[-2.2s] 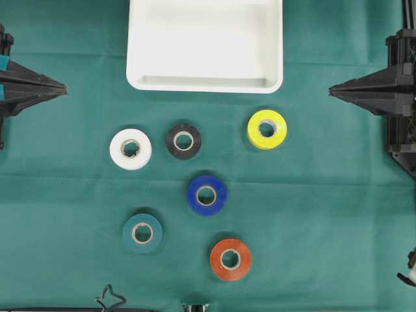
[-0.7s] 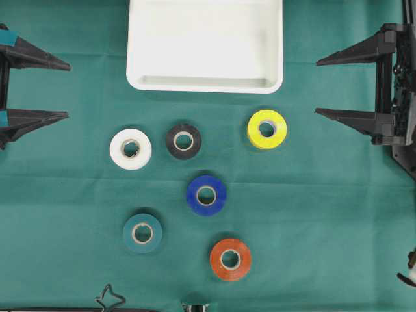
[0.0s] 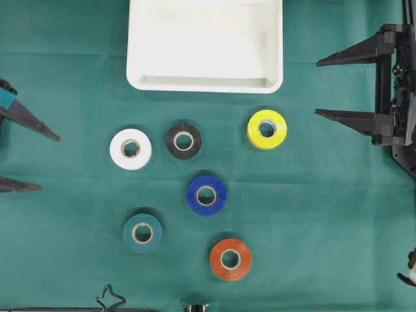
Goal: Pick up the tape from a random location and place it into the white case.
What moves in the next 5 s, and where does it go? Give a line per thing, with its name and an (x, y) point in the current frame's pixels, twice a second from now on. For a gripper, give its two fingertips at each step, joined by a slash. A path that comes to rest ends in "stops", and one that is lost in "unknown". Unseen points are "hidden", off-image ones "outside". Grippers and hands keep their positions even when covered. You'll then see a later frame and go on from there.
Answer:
robot's left gripper: (64, 136)/(37, 195) (77, 146)/(49, 205) (133, 169)/(107, 229) (150, 176)/(125, 236) (149, 179)/(125, 237) (146, 181)/(123, 236) (144, 180)/(121, 236) (146, 181)/(123, 236) (148, 184)/(129, 233) (160, 191)/(142, 235) (158, 197)/(141, 238)
robot's right gripper: (320, 117)/(320, 60) (320, 117)/(320, 60) (320, 117)/(320, 60) (320, 117)/(320, 60) (320, 118)/(319, 62) (320, 119)/(319, 63) (320, 121)/(319, 65) (320, 122)/(319, 65) (319, 122)/(318, 66) stops

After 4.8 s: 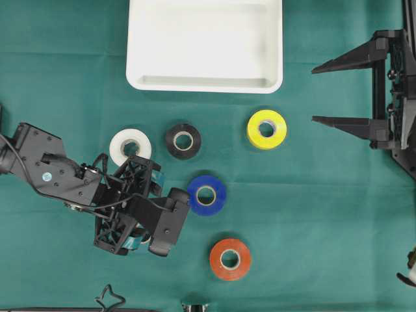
robot's left gripper: (158, 194)/(141, 235) (157, 197)/(140, 236) (153, 204)/(142, 230) (148, 214)/(144, 222) (150, 219)/(146, 228) (133, 216)/(129, 226) (128, 216)/(123, 227) (121, 209)/(115, 221) (122, 208)/(116, 219) (122, 208)/(116, 219) (132, 190)/(127, 202)

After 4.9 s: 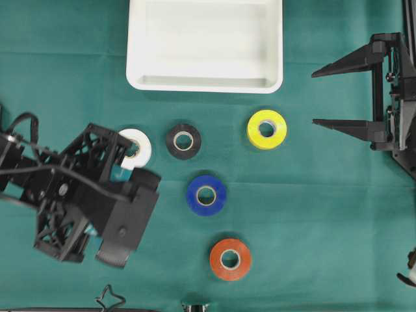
teal tape roll: hidden (143, 149) (146, 66) (142, 28) (166, 19) (205, 10) (211, 9) (210, 10) (206, 22) (200, 30) (198, 33)
robot's left gripper: (127, 199)/(122, 211) (145, 124)/(144, 135) (146, 45)/(148, 55) (135, 6)/(138, 15) (161, 2)/(165, 11) outside outside outside (205, 2)/(207, 12) (196, 16)/(199, 25) (196, 20)/(198, 28)

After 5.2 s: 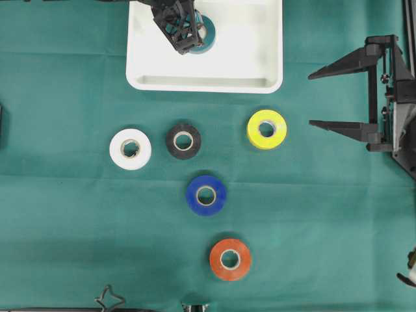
robot's left gripper: (196, 20)/(199, 28) (196, 20)/(199, 28) (191, 6)/(204, 43) (194, 2)/(207, 40) outside/(212, 24) outside/(215, 46) (226, 76)/(224, 126) (196, 65)/(193, 118) (118, 52)/(115, 110) (76, 59)/(73, 115) (76, 78)/(72, 130)

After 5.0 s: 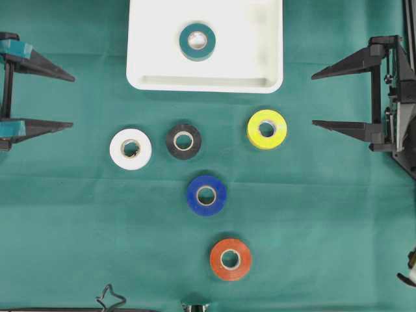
robot's right gripper: (316, 127)/(315, 74) (316, 128)/(315, 75) (312, 128)/(310, 75) (282, 131)/(280, 78) (280, 132)/(278, 80) (275, 135)/(276, 86) (286, 139)/(287, 92) (285, 142)/(286, 94) (277, 151)/(278, 104) (273, 157)/(276, 115) (264, 161)/(267, 120)

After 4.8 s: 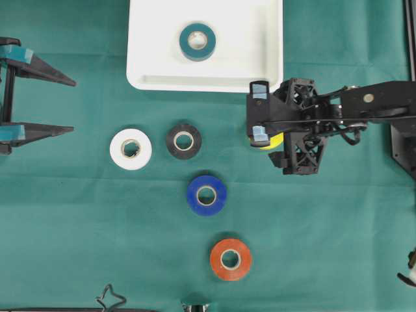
yellow tape roll: (266, 129) (266, 129) (266, 129) (266, 129) (267, 127) (268, 122) (273, 114) (280, 104) (284, 99) (284, 98) (283, 90)
robot's right gripper: (267, 160)/(270, 118) (261, 163)/(265, 124) (261, 164)/(265, 126) (262, 156)/(264, 134) (262, 153)/(264, 137) (264, 147)/(266, 132) (271, 139)/(273, 123) (281, 130)/(283, 112) (285, 124)/(287, 106) (286, 124)/(288, 105) (285, 120)/(287, 101)

